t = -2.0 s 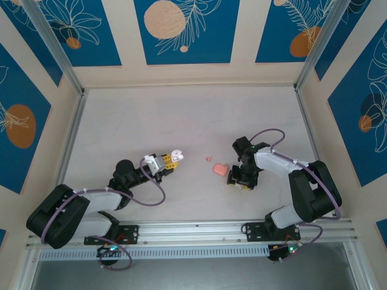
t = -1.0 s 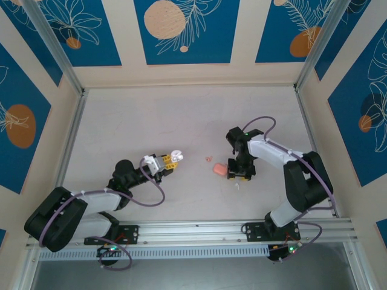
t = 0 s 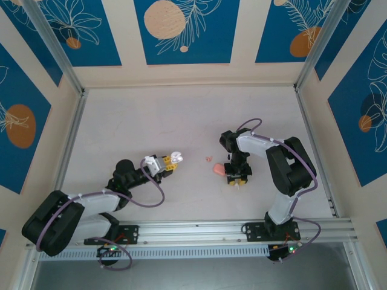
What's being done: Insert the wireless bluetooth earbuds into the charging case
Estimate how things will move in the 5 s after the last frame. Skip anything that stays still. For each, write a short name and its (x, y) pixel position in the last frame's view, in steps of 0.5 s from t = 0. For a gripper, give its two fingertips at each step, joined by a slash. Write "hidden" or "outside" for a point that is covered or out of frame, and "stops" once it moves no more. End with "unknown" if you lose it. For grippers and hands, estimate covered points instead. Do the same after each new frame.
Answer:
white round charging case: (177, 158) (176, 158) (176, 158) (181, 158) (184, 157) (185, 155) (187, 153) stops
white earbud: (238, 185) (238, 185) (237, 187) hidden hidden hidden (190, 154) (189, 153) stops
robot's left gripper: (175, 161)/(176, 163) (175, 161)/(176, 163) (175, 161)/(176, 164) (179, 161)/(180, 164) (185, 158)/(186, 161) (186, 157)/(187, 159) (186, 156)/(188, 158) stops
robot's right gripper: (234, 184)/(239, 184) (233, 185)/(239, 184) (234, 185)/(238, 185) (228, 171)/(232, 171) (206, 158)/(209, 158) (197, 149)/(200, 147) (192, 149)/(194, 147) (189, 151)/(192, 149) stops

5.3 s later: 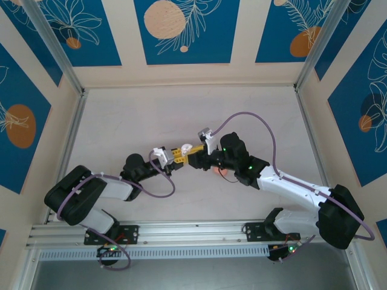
robot's right gripper: (186, 155)/(191, 151) (186, 154)/(194, 148) (194, 159)/(199, 155) (191, 160)/(196, 158) (190, 158)/(194, 156) (189, 159)/(192, 157) (189, 158)/(191, 157) (189, 157)/(191, 156) (189, 155)/(192, 154) (188, 158)/(192, 156) (185, 158)/(188, 156)

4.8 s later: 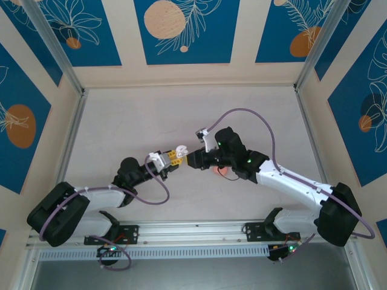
white round charging case: (181, 152) (181, 152) (181, 153) (182, 156) (183, 158) stops
white earbud: (185, 152) (184, 152) (184, 154) (185, 157) (185, 159) stops
robot's left gripper: (181, 154)/(182, 157) (180, 155)/(181, 157) (180, 156)/(181, 159) (181, 160)/(183, 163) (182, 161)/(183, 164) (183, 163)/(184, 166) stops
robot's right gripper: (185, 158)/(189, 156) (185, 156)/(188, 155) (186, 158)/(189, 156) (188, 162)/(190, 159) (188, 163)/(190, 160) (188, 164)/(190, 160) (187, 164)/(190, 158) (188, 161)/(192, 153) (201, 156)/(205, 151) (193, 156)/(196, 151) (186, 157)/(188, 153)

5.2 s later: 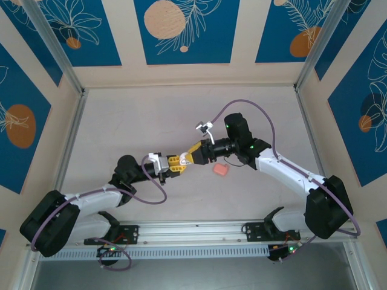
white round charging case: (186, 159) (186, 160) (186, 161) (186, 161) (185, 162) (188, 158) (200, 149) (219, 145) (231, 144) (233, 146) (233, 147)
robot's left gripper: (185, 162)/(186, 165) (185, 161)/(186, 165) (184, 161)/(185, 165) (184, 161)/(185, 165) (184, 162)/(185, 166) (182, 156)/(185, 170) (172, 152)/(180, 165) (172, 151)/(180, 164) (175, 150)/(183, 162) stops
robot's right gripper: (186, 158)/(188, 154) (190, 158)/(191, 153) (198, 167)/(198, 155) (191, 167)/(190, 155) (188, 164)/(187, 159) (189, 163)/(189, 160) (202, 149)/(203, 146) (222, 142)/(224, 141) (233, 143)/(234, 143) (234, 145)/(235, 145) (233, 145)/(238, 145)

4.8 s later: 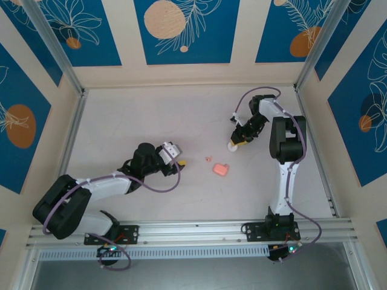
robot's left gripper: (177, 149)/(185, 161) (177, 149)/(185, 161) (175, 146)/(184, 157) (185, 135)/(196, 143) (214, 143)/(226, 152) (217, 154)/(229, 161) (215, 161)/(227, 169) (214, 163)/(227, 172) (214, 164)/(228, 173) (214, 167)/(227, 175) (216, 167)/(226, 174)
robot's right gripper: (233, 145)/(236, 145) (233, 144)/(239, 143) (234, 133)/(242, 131) (240, 137)/(250, 139) (255, 138)/(262, 143) (259, 142)/(266, 148) stops

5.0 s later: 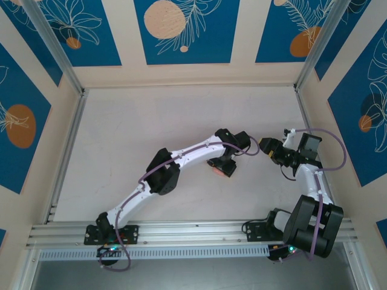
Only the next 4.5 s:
pink charging case: (220, 170) hidden hidden hidden (199, 182) (199, 182) (199, 182) (199, 180) (201, 178) (203, 176)
robot's left gripper: (216, 167)/(226, 174) (210, 164)/(218, 172) (196, 175)/(201, 185) (193, 178)/(195, 190) (197, 176)/(199, 188) (197, 176)/(199, 188) (197, 175)/(199, 189) (191, 163)/(197, 184) (188, 160)/(192, 178) (190, 163)/(189, 180)
robot's right gripper: (258, 142)/(264, 148) (254, 145)/(259, 150) (232, 149)/(237, 152) (211, 168)/(215, 169) (202, 181)/(207, 181) (198, 183)/(202, 184) (198, 183)/(200, 183) (202, 179)/(203, 179) (207, 173)/(208, 172) (205, 180)/(205, 178)

